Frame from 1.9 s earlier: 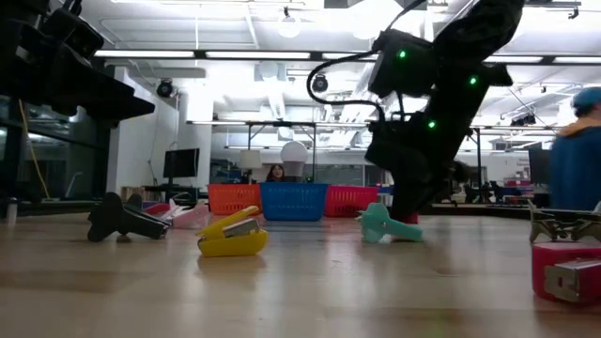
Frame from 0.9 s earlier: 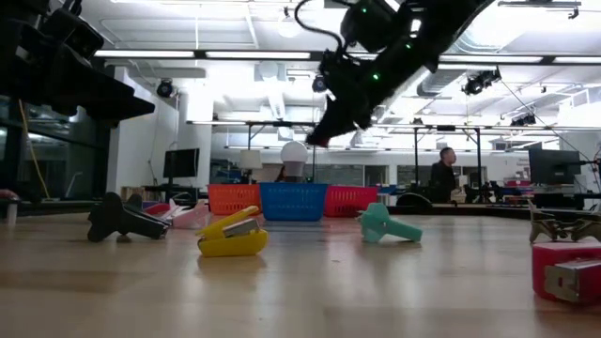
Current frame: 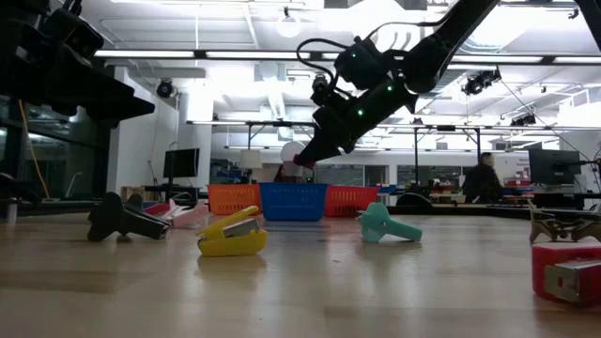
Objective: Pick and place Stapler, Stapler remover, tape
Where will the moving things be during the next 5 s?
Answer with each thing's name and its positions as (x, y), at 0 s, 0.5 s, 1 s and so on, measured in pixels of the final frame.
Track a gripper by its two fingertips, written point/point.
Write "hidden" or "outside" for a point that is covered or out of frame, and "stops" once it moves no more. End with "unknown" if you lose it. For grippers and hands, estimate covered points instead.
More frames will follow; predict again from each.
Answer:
robot's right gripper: (297, 162)/(299, 162) (299, 166)/(302, 166) (300, 169)/(302, 170) (301, 171)/(302, 172) (300, 171)/(303, 173) (306, 173)/(310, 175) (344, 152)/(347, 154) (410, 152)/(406, 152) (436, 156)/(428, 157) (478, 149)/(463, 152) (549, 137)/(512, 140)

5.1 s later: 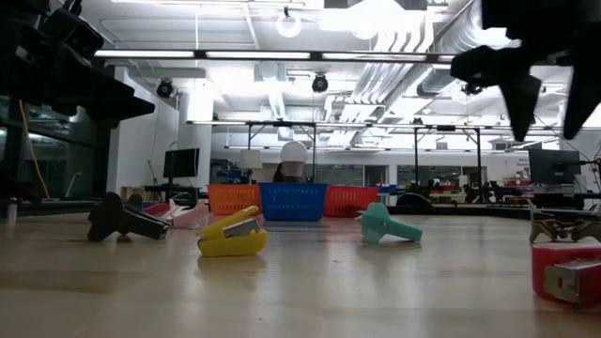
beige staple remover: (565, 225) (565, 225) (565, 225) (565, 225) (562, 226) (543, 224) (542, 224) (535, 223) (428, 174) (384, 146) (368, 141)
robot's right gripper: (567, 137)/(523, 139) (597, 167)/(548, 165) outside/(548, 214) (589, 242)/(537, 233) (583, 241)/(545, 235) (580, 239)/(524, 229) (572, 234)/(514, 224) (554, 238)/(527, 233) (439, 187)/(431, 184) (389, 156)/(388, 150) (386, 156)/(385, 149)

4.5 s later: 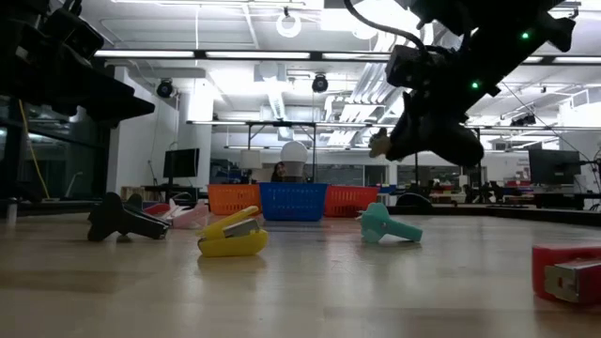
beige staple remover: (384, 146) (368, 141) (351, 136) (307, 131) (249, 121) (241, 113) (241, 115) (240, 118) (240, 119) (240, 121) (236, 131)
robot's left gripper: (151, 110)/(132, 96) (151, 109)/(132, 95) (159, 106)/(148, 93) (169, 89)/(160, 81) (202, 88)/(199, 89) (233, 95)/(232, 103) (242, 106)/(242, 112) (243, 106)/(242, 110) (242, 110)/(241, 112) (241, 113)/(240, 114) (232, 116)/(234, 119)
robot's right gripper: (389, 156)/(388, 150) (386, 156)/(385, 149) (360, 147)/(361, 143) (306, 143)/(309, 139) (250, 130)/(252, 128) (242, 122)/(245, 121) (239, 122)/(240, 119) (244, 129)/(245, 126) (243, 128)/(244, 125) (243, 129)/(244, 126) (264, 145)/(268, 138)

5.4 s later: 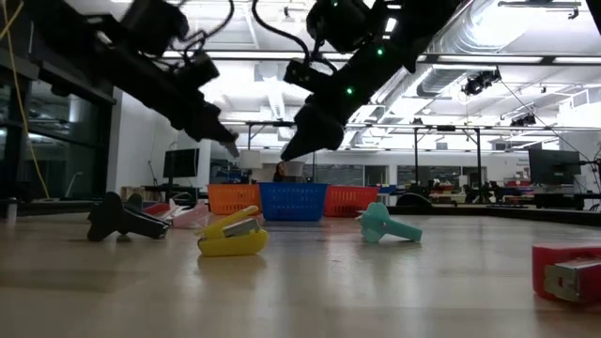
beige staple remover: (229, 144) (222, 158) (224, 164) (233, 181) hidden hidden hidden hidden hidden hidden hidden
robot's left gripper: (228, 136)/(232, 138) (216, 152)/(220, 151) (225, 158)/(229, 158) (230, 181)/(235, 182) (230, 184)/(239, 184) (230, 169)/(241, 169) (214, 150)/(222, 145) (210, 144)/(215, 139) (217, 136)/(222, 130) stops
robot's right gripper: (284, 157)/(290, 150) (310, 163)/(314, 156) (334, 166)/(337, 159) (354, 178)/(354, 171) (358, 180)/(357, 174) (364, 182)/(362, 176) (375, 186)/(372, 180) (409, 201)/(404, 200) (426, 190)/(415, 192) (439, 231)/(422, 229) (402, 249)/(391, 241)

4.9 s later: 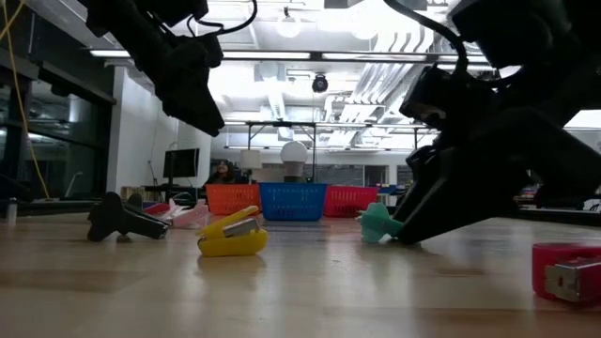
teal staple remover: (388, 224) (387, 223) (350, 187) (334, 146) (299, 126) (271, 130) (252, 137) (248, 132) (247, 129) stops
robot's left gripper: (217, 133)/(221, 126) (215, 135)/(219, 128) (229, 120)/(231, 121) (228, 120)/(230, 123) (239, 120)/(241, 125) (238, 131)/(240, 132) (238, 133)/(237, 132) (238, 135)/(235, 133) (240, 130)/(239, 130) stops
robot's right gripper: (404, 249)/(393, 241) (400, 250)/(395, 245) (349, 200)/(347, 196) (340, 151)/(340, 148) (301, 133)/(300, 131) (271, 138)/(271, 136) (253, 143)/(254, 141) (251, 139)/(252, 138) (249, 135)/(250, 134) stops

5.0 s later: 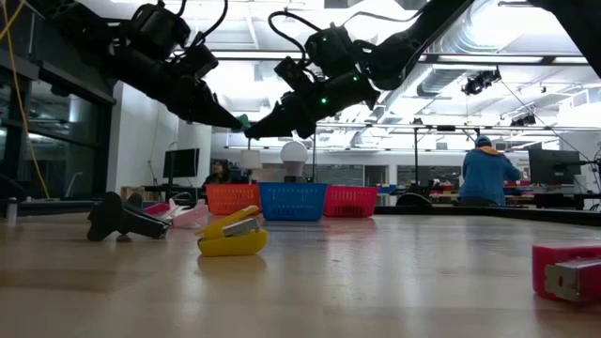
teal staple remover: (246, 125) (246, 126) (246, 126) (232, 148) (226, 166) (230, 172) hidden hidden hidden hidden hidden
robot's left gripper: (242, 126)/(241, 126) (241, 127)/(241, 127) (241, 127)/(241, 127) (225, 141)/(227, 142) (218, 163)/(223, 164) (223, 172)/(228, 172) (221, 171)/(233, 170) (220, 158)/(231, 155) (204, 149)/(213, 145) (195, 153)/(203, 150) (195, 152)/(203, 147)
robot's right gripper: (247, 132)/(248, 131) (247, 132)/(248, 131) (248, 135)/(250, 134) (259, 153)/(265, 149) (263, 157)/(270, 152) (265, 159)/(271, 154) (275, 161)/(282, 155) (306, 157)/(311, 152) (325, 156)/(327, 153) (360, 156)/(358, 155) (389, 155)/(377, 157)

